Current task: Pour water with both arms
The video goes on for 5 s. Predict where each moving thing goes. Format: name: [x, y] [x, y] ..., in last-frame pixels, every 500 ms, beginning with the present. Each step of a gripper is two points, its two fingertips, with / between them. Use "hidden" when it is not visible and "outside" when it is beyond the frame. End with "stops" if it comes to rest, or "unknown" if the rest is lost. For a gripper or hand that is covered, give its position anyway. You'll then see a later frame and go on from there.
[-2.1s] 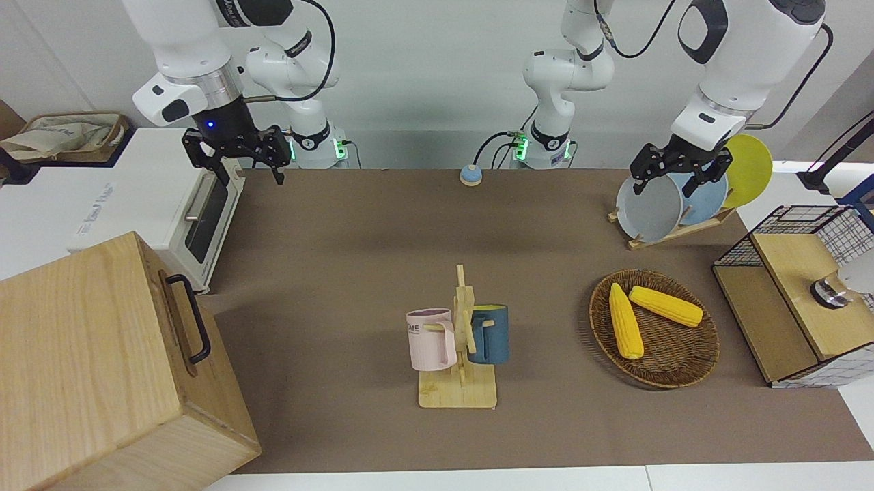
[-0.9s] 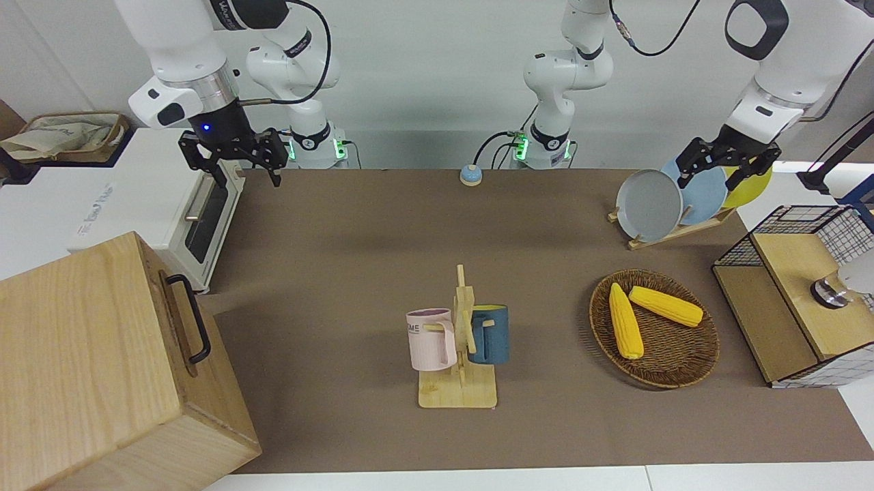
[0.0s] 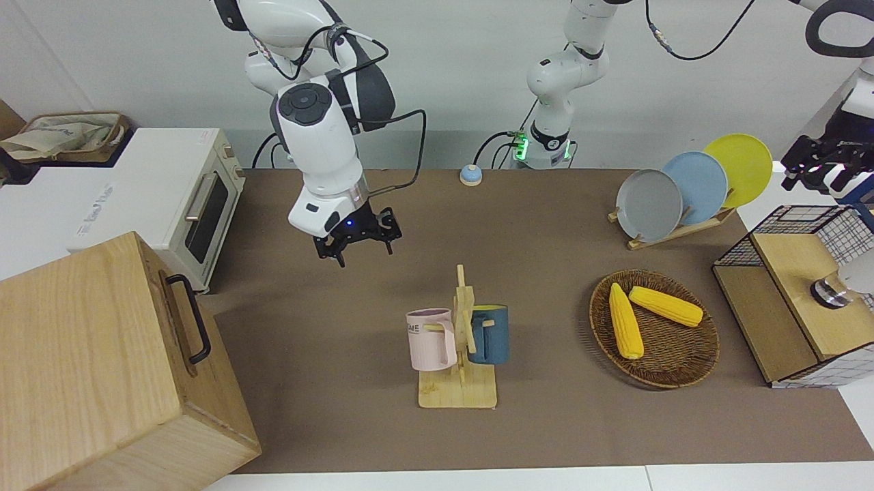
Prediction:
pink mug: [432, 340] [432, 340] [432, 340] [432, 340] [432, 340] [432, 340] [429, 341] [409, 343] [359, 341] [353, 305] [355, 263]
white bottle with silver cap: [851, 280] [851, 280] [851, 280] [851, 280] [851, 280] [851, 280] [851, 280] [851, 278] [850, 272] [848, 257] [847, 240]
left gripper: [341, 266]/[391, 254] [373, 297]/[421, 281] [380, 318]/[421, 299] [384, 337]/[417, 315] [394, 335]/[412, 320] [402, 333]/[407, 323] [398, 334]/[404, 324] [379, 336]/[386, 325] [329, 331]/[336, 321] [328, 295]/[336, 287] [335, 255]/[343, 248]
right gripper: [787, 188]/[836, 192] [819, 207]/[859, 209] [826, 230]/[863, 224] [832, 252]/[865, 238] [836, 261]/[861, 245] [840, 270]/[857, 252] [847, 276]/[855, 258] [849, 274]/[857, 257] [852, 269]/[859, 252] [854, 254]/[861, 238] [857, 238]/[863, 222]

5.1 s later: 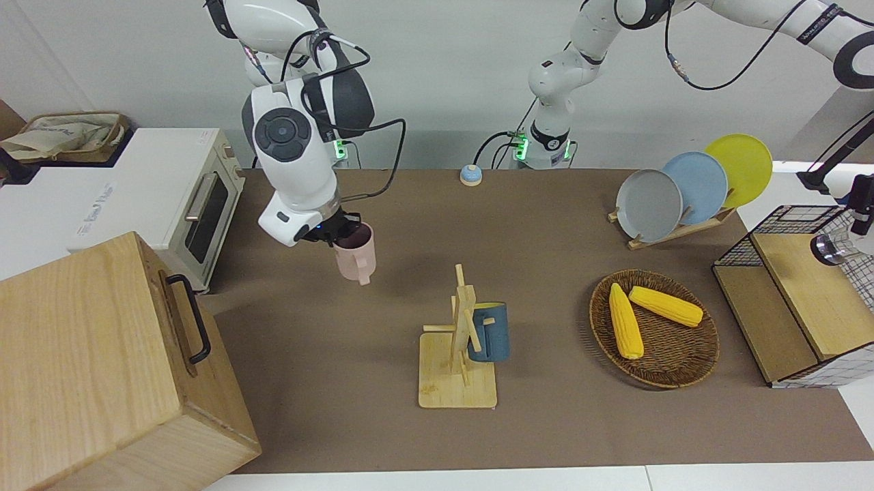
pink mug: [355, 252] [432, 250] [492, 250] [510, 258] [524, 265] stops
white bottle with silver cap: [847, 236] [819, 223] [781, 211] [715, 205] [657, 200] [643, 200] [619, 203] [579, 198] [550, 191] [535, 196] [526, 207]
left gripper: [337, 244]/[345, 237] [416, 241]/[424, 237] [478, 241]/[487, 238] [496, 248]/[505, 245] [504, 253]/[526, 254] [494, 242]/[532, 249] [442, 201]/[486, 209] [349, 193]/[397, 200] [262, 209]/[314, 213] [234, 221]/[287, 226] [231, 228]/[284, 231]
right gripper: [858, 233]/[863, 218] [806, 225]/[836, 207] [752, 216]/[799, 198] [689, 209]/[734, 191] [634, 203]/[678, 187] [621, 202]/[664, 187] [600, 202]/[641, 190] [560, 196]/[602, 188] [531, 188]/[572, 183] [517, 192]/[558, 188] [508, 203]/[545, 199]

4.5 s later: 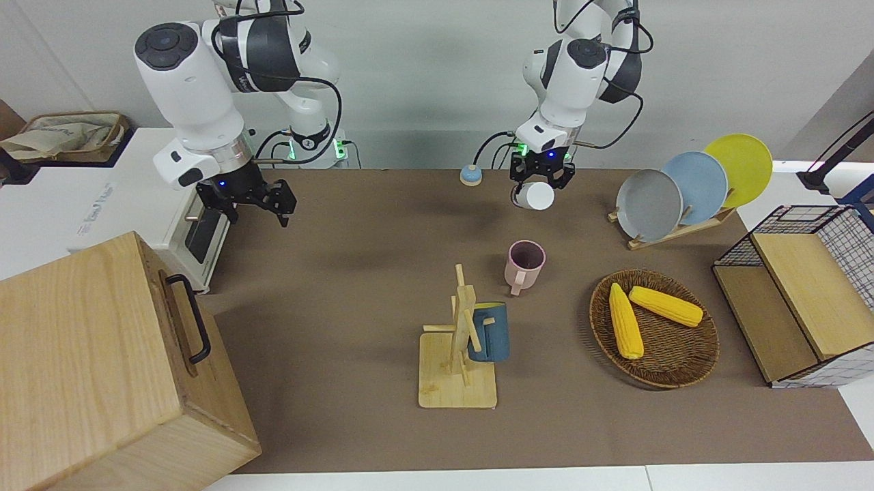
white bottle with silver cap: [534, 196] [525, 208] [524, 212] [525, 215] stops
left gripper: [232, 222]/[285, 226] [231, 229]/[284, 232] [228, 223]/[282, 225] [224, 217]/[280, 220] [220, 214]/[276, 217] stops
right gripper: [516, 192]/[557, 188] [507, 204]/[544, 200] [507, 207]/[543, 204] [508, 210]/[543, 207] stops

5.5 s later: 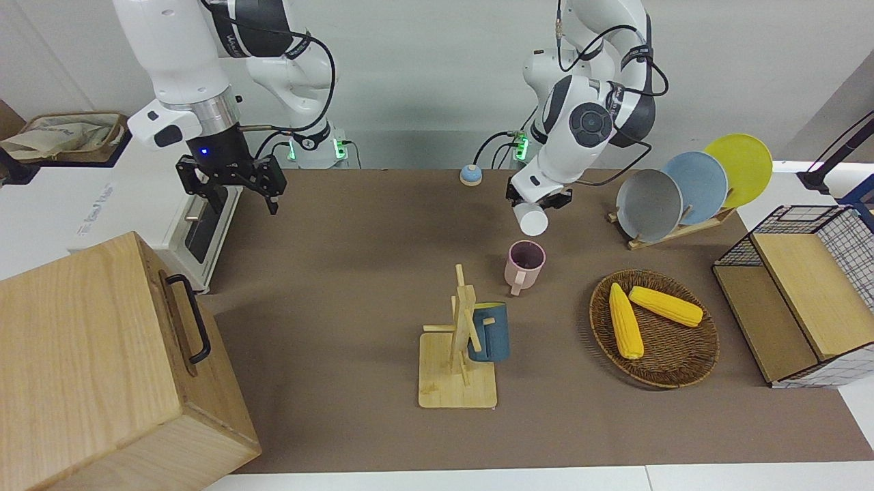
white bottle with silver cap: [530, 217] [530, 217] [531, 217] [531, 216] [535, 209] [579, 211] [623, 214] [703, 218] [783, 222] [839, 231] [844, 247]
right gripper: [512, 207]/[549, 207] [512, 209]/[549, 208] [512, 211]/[549, 208] [512, 212]/[549, 208] [515, 207]/[554, 200] [558, 213]/[597, 200] [601, 218]/[639, 200] [681, 222]/[718, 203] [761, 226]/[797, 205] [818, 233]/[851, 211] [831, 246]/[855, 226]

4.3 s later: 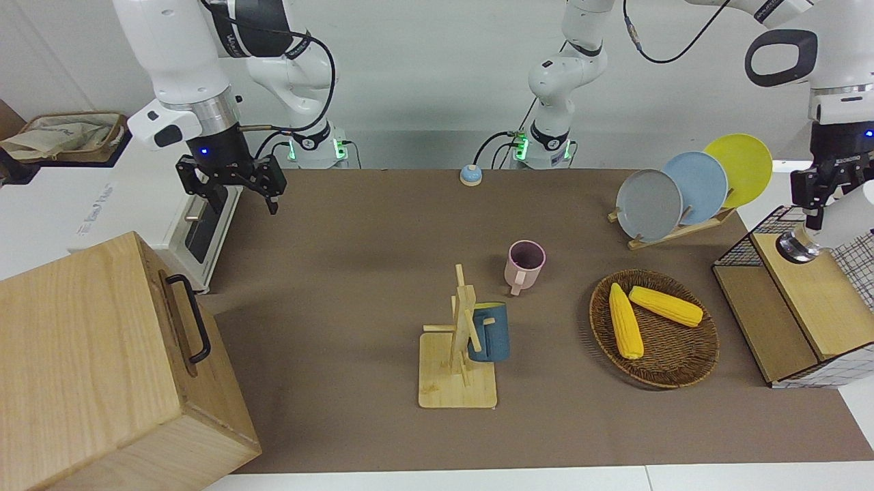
white bottle with silver cap: [837, 225] [842, 242] [848, 258] [852, 273] stops
right gripper: [814, 229]/[849, 206] [827, 242]/[853, 221] [839, 254]/[857, 236] [849, 266]/[860, 250] [846, 271]/[860, 255] [843, 264]/[865, 251] [844, 249]/[870, 239] [838, 238]/[869, 230] [777, 226]/[815, 218] [718, 215]/[763, 207] [696, 211]/[742, 205]

